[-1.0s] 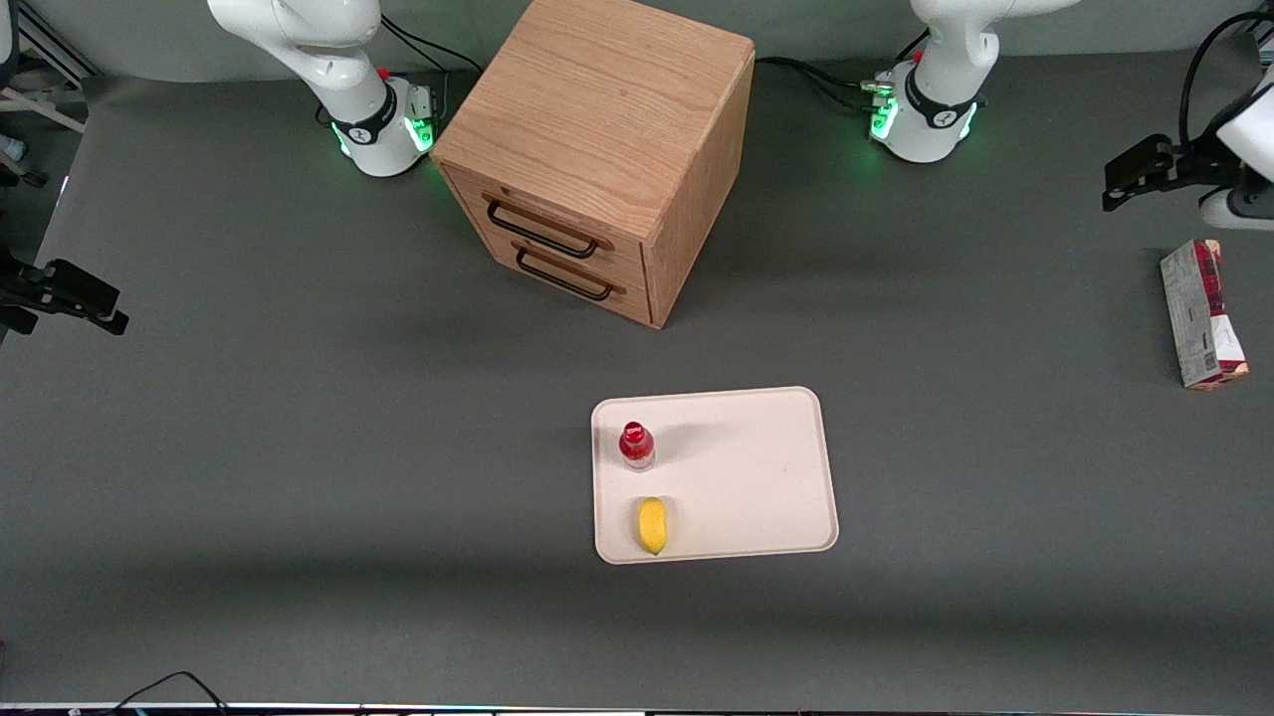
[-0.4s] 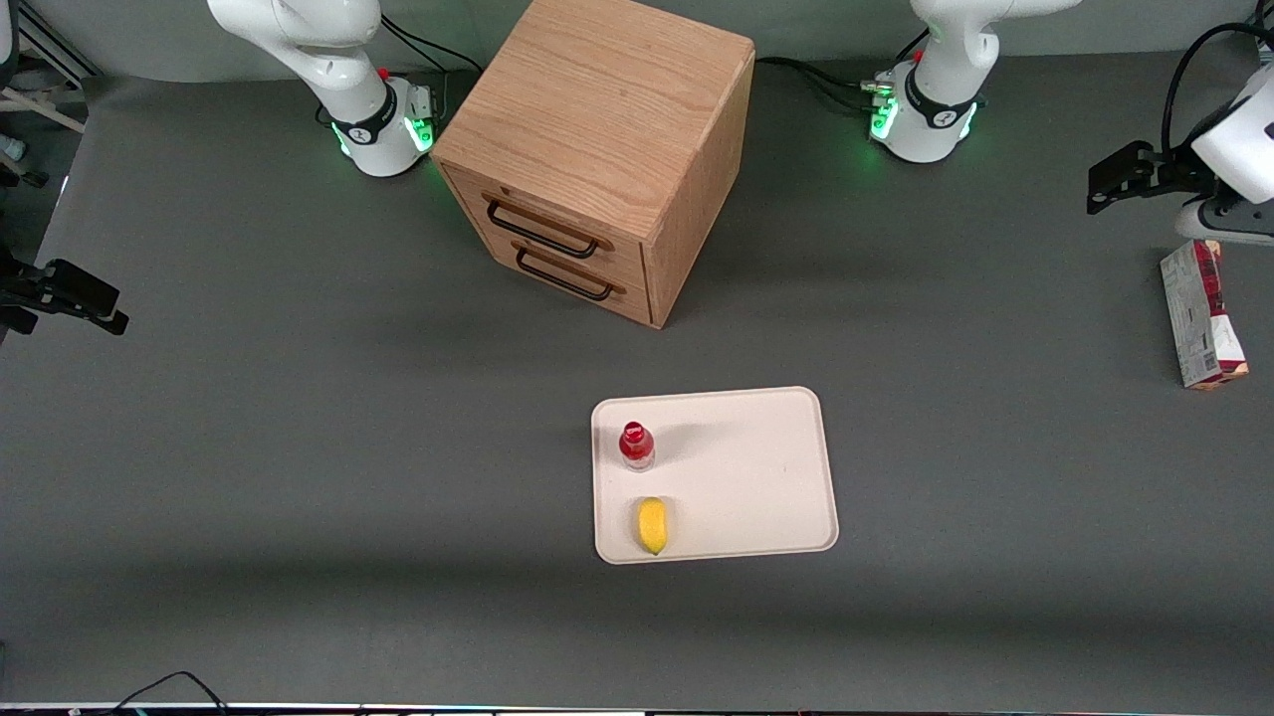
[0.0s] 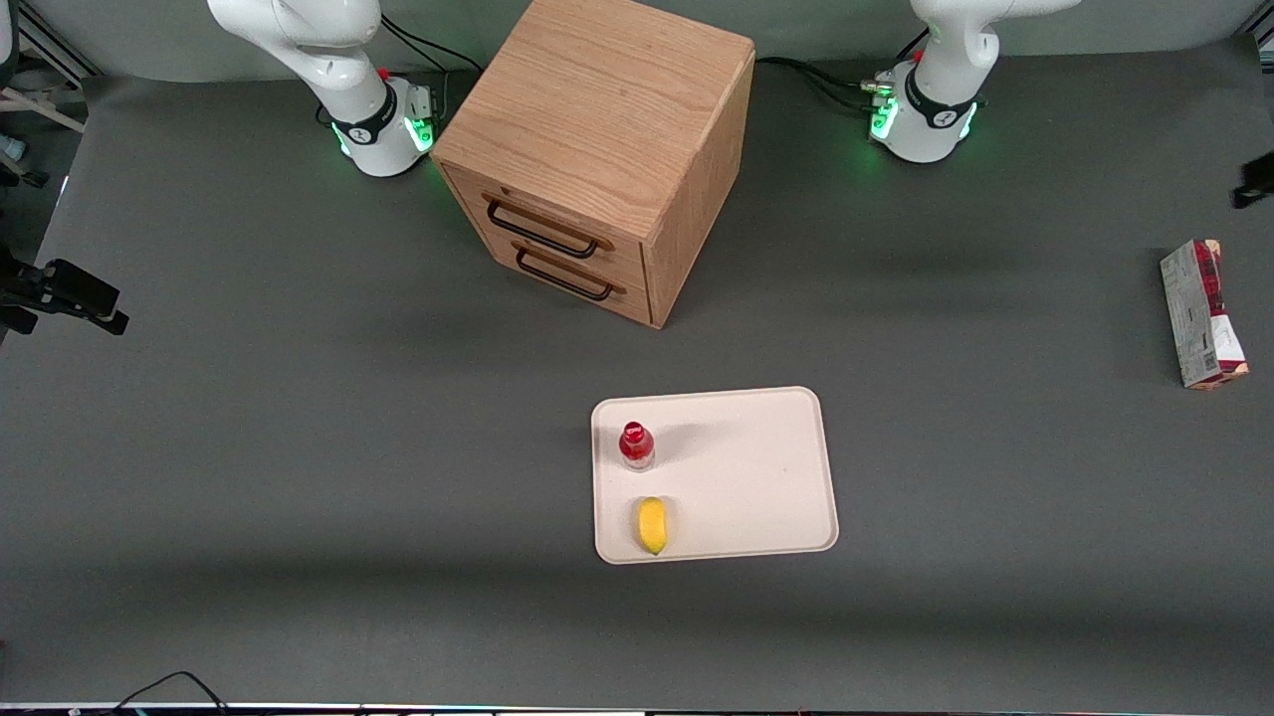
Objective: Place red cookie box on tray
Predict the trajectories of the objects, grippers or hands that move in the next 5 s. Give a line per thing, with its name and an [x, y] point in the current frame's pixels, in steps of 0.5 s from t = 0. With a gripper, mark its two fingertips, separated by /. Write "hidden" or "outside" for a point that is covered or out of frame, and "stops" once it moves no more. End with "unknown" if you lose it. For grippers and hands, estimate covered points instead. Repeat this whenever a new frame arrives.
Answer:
red and white cookie box: [1202, 314] [1202, 314] [1202, 314] [1202, 314] [1206, 315] [1231, 317] [1272, 306] [1272, 263] [1133, 276] [938, 360] [837, 438]
gripper: [1241, 200]/outside outside [1241, 299]/outside [1194, 303]/[1253, 308] [1190, 317]/[1214, 319] [1218, 323]/[1221, 323] outside outside [1133, 287]/[1138, 287] [883, 384]/[887, 384] [832, 451]/[835, 451]

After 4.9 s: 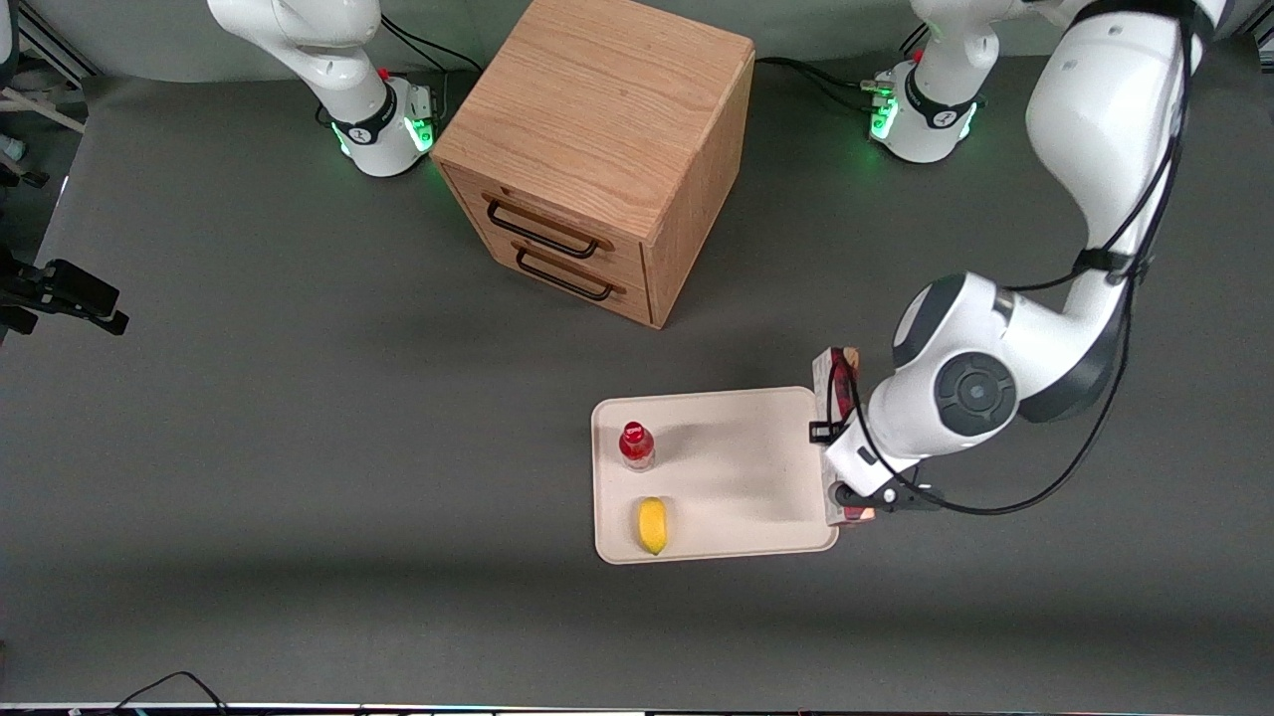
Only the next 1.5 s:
red and white cookie box: [840, 436] [818, 455] [808, 457] [805, 457]
gripper: [836, 443]/[840, 443] [812, 462]/[816, 463] [799, 471]/[838, 472] [867, 463]/[933, 459]

